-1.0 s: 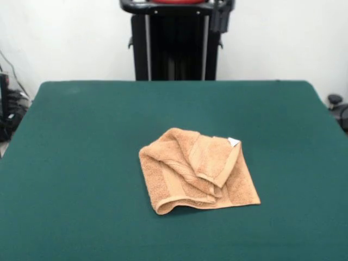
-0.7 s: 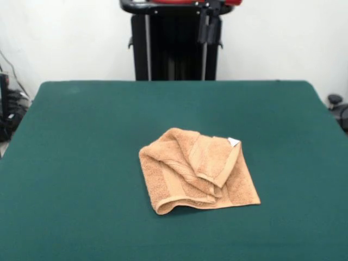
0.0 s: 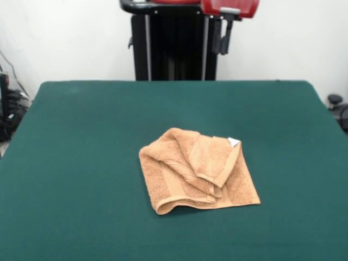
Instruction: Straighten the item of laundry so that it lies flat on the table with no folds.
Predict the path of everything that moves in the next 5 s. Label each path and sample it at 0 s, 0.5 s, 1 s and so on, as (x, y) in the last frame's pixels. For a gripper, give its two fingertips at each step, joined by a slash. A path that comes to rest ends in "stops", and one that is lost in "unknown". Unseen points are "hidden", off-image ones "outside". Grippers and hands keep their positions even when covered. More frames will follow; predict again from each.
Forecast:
gripper: (223, 52)/(223, 52) (227, 53)/(207, 51) (213, 68)/(193, 66) (219, 86)/(200, 84) (229, 85)/(210, 84) (242, 67)/(222, 66) (234, 45)/(213, 44) (232, 44)/(210, 43) (228, 53)/(206, 51) (221, 62)/(198, 60) (199, 77)/(176, 74)

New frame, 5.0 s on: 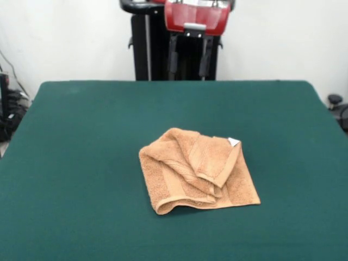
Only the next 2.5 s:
gripper: (202, 74)/(178, 71) (198, 82)/(176, 79) (198, 82)/(176, 79) (195, 79)/(173, 76) (191, 68)/(168, 65) (190, 56)/(169, 53)

